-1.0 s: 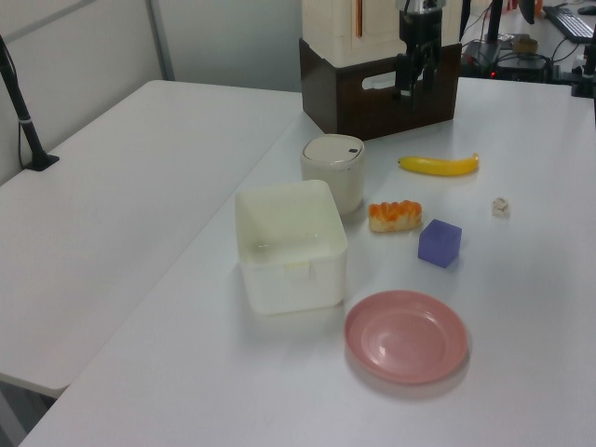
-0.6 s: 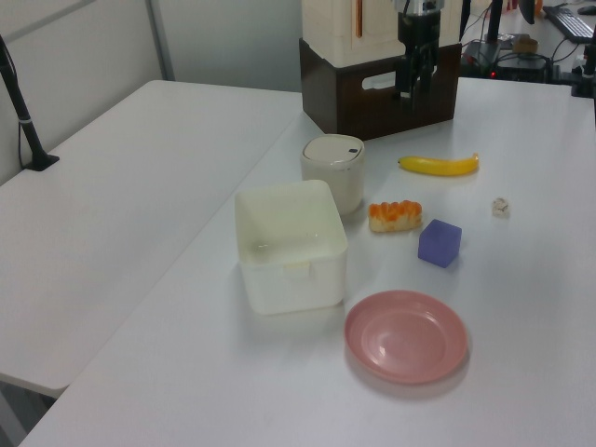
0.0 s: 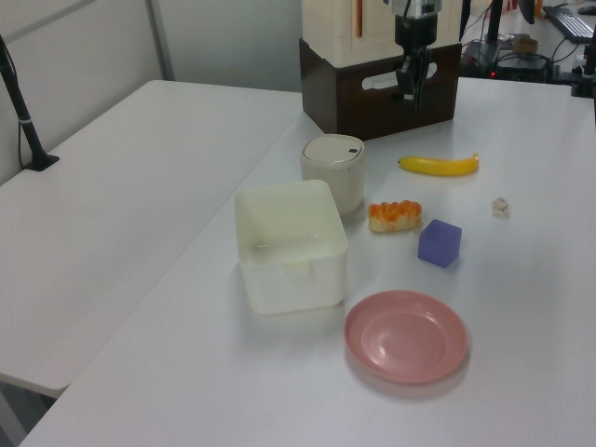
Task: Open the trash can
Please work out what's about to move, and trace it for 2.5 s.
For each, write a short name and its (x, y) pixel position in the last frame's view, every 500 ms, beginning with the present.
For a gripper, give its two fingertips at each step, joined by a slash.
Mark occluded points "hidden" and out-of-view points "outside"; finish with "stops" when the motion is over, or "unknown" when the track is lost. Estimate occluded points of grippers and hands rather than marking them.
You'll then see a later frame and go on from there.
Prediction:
gripper: (416, 105)/(411, 111) (377, 111)/(377, 111) (358, 140)/(357, 140) (351, 149)/(351, 149) (372, 121)/(370, 124) (414, 86)/(402, 102)

